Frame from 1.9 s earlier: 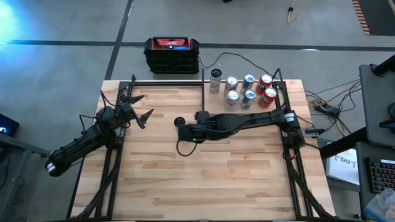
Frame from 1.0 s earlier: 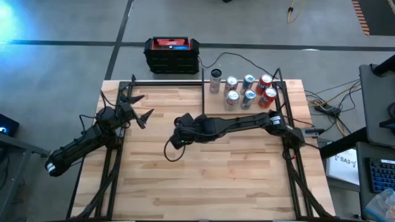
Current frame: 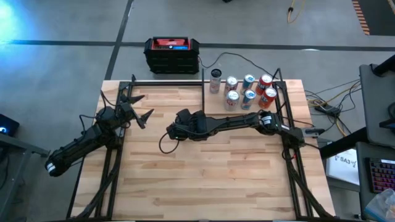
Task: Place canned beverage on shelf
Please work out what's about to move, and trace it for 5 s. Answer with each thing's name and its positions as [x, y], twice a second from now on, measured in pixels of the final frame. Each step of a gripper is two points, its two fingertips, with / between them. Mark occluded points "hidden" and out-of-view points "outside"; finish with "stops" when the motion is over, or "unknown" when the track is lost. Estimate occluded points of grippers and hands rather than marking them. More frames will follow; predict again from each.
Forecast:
silver can with black lid: [181, 129] [182, 128] [183, 126] [184, 126] [185, 125] [186, 125] [180, 131] [174, 138] [166, 144] stops
robot's right gripper: [175, 121]/[189, 114] [177, 121]/[193, 119] [178, 120]/[193, 119] [178, 122]/[194, 121] [179, 120]/[193, 119] [180, 120]/[191, 119] [176, 128]/[185, 124] [170, 137]/[178, 130] [161, 144]/[168, 136] [160, 147]/[167, 139] [159, 147]/[170, 136]

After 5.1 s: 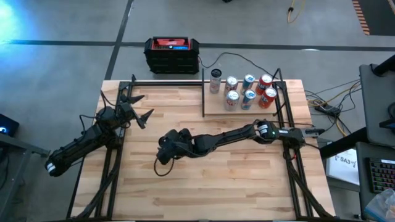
robot's right gripper: [159, 147]/[170, 136] [166, 143]/[182, 135] [166, 151]/[181, 142] [165, 140]/[180, 132] [162, 150]/[175, 138] [168, 162]/[176, 147] [164, 148]/[174, 135] [159, 148]/[167, 134] [159, 144]/[168, 131] [162, 139]/[168, 132] [169, 133]/[178, 127]

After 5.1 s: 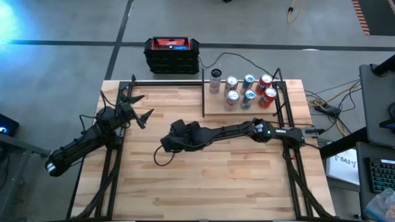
silver can with black lid: hidden hidden hidden hidden hidden hidden hidden hidden [204, 135] [204, 134] [207, 127]
robot's right gripper: [171, 132]/[180, 127] [180, 130]/[190, 127] [192, 129]/[202, 128] [198, 130]/[209, 132] [199, 131]/[209, 133] [197, 133]/[211, 132] [197, 139]/[212, 134] [197, 137]/[212, 131] [196, 137]/[211, 132] [199, 135]/[209, 133] [201, 131]/[211, 129]

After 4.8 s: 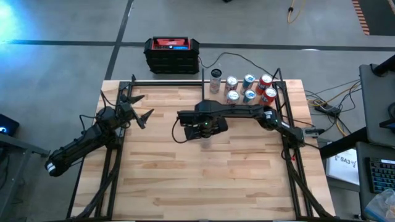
silver can with black lid: [206, 133] [210, 120] [214, 111] [217, 103] [215, 100] stops
robot's right gripper: [201, 136]/[210, 134] [203, 123]/[213, 122] [214, 111]/[225, 110] [213, 105]/[223, 105] [211, 99]/[221, 101] [211, 97]/[221, 98] [210, 96]/[221, 97] [210, 97]/[222, 98] [210, 103]/[222, 103] [210, 114]/[223, 113] [211, 126]/[223, 121]

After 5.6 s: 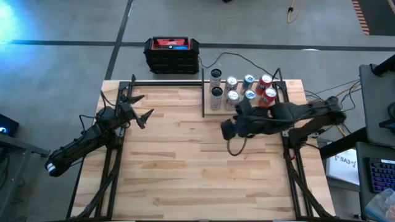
robot's right gripper: [220, 123]/[231, 117] [230, 126]/[238, 121] [238, 126]/[243, 125] [248, 127]/[251, 126] [251, 125]/[249, 126] [253, 134]/[248, 128] [248, 140]/[246, 133] [248, 148]/[246, 138] stops

